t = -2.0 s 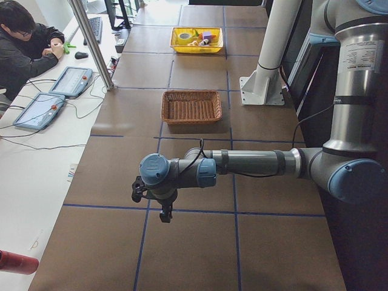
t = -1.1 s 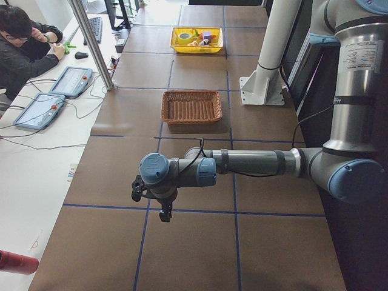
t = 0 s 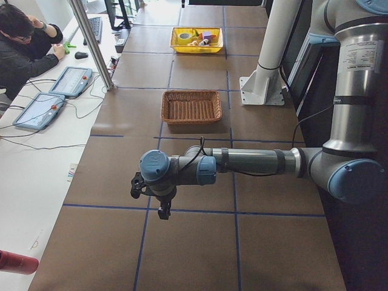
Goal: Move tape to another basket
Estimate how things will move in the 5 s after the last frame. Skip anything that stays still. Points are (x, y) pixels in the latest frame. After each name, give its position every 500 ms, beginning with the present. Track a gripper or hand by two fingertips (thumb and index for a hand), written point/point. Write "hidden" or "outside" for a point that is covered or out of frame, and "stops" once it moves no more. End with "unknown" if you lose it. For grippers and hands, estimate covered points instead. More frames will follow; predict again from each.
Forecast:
yellow tape roll: (185, 39) (185, 39) (185, 39) (185, 39) (185, 39) (181, 34) (178, 30) (176, 28) (175, 27) (178, 31) (185, 39)
hand on the right: (31, 21)/(27, 18) (31, 20)/(27, 16) (31, 20)/(27, 16) (31, 20)/(27, 16) (31, 20)/(27, 16) (31, 20)/(27, 16) (31, 20)/(27, 16) (38, 28)/(38, 25) (48, 38)/(54, 37) (54, 44)/(62, 44) (55, 44)/(62, 44)
robot's left gripper: (169, 214)/(173, 192) (168, 213)/(173, 190) (168, 212)/(173, 190) (170, 213)/(174, 191) (170, 212)/(174, 189) (169, 210)/(174, 188) (169, 208)/(173, 185) (167, 194)/(173, 173) (165, 163)/(169, 144) (174, 125)/(175, 107) (181, 94)/(178, 77)
robot's right gripper: (182, 7)/(182, 3) (182, 23)/(183, 18) (182, 34)/(184, 28) (183, 38)/(184, 32) (183, 39)/(184, 33) (184, 38)/(184, 36) (178, 29)/(179, 28) (173, 25)/(174, 24) (173, 26)/(174, 25) (177, 34)/(178, 34) (186, 44)/(187, 45)

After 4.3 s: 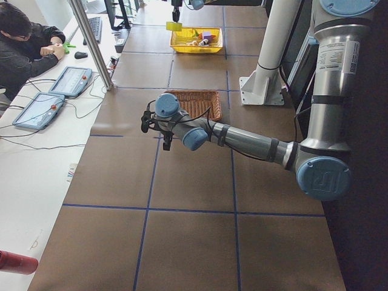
yellow tape roll: (174, 26) (181, 35) (190, 38) (200, 37) (207, 38) (213, 40) (216, 42) (219, 43) (219, 42) (219, 41) (212, 50)
robot's left gripper: (170, 144)/(172, 126) (177, 108)/(176, 91) (188, 82)/(184, 65) (200, 63)/(194, 47) (204, 52)/(197, 37) (208, 48)/(202, 33) (213, 45)/(207, 30) (215, 42)/(209, 29) (214, 36)/(213, 33) (212, 33)/(212, 33) (201, 36)/(201, 36)
robot's right gripper: (175, 29)/(175, 29) (181, 40)/(182, 41) (191, 44)/(192, 45) (200, 43)/(201, 45) (210, 46)/(211, 48) (214, 48)/(215, 50) (216, 50)/(217, 52) (218, 52)/(219, 54) (218, 49)/(219, 54) (216, 43)/(219, 55) (212, 43)/(214, 55)

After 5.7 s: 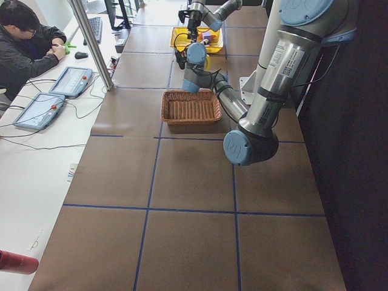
yellow tape roll: (201, 62) (197, 78) (193, 93) (193, 103) (193, 110) (193, 110) hidden hidden (193, 110) stops
robot's left gripper: (197, 57)/(197, 57) (192, 74)/(192, 73) (191, 90)/(191, 90) (194, 101)/(194, 100) (191, 104)/(192, 100) (180, 106)/(183, 95) (169, 127)/(174, 115) (158, 167)/(165, 150) (155, 203)/(162, 182) (169, 218)/(175, 195) (172, 214)/(178, 192)
robot's right gripper: (185, 39)/(188, 45) (172, 37)/(174, 37) (171, 33)/(171, 29) (172, 23)/(171, 18) (173, 13)/(171, 8) (179, 6)/(178, 2) (188, 3)/(187, 0) stops

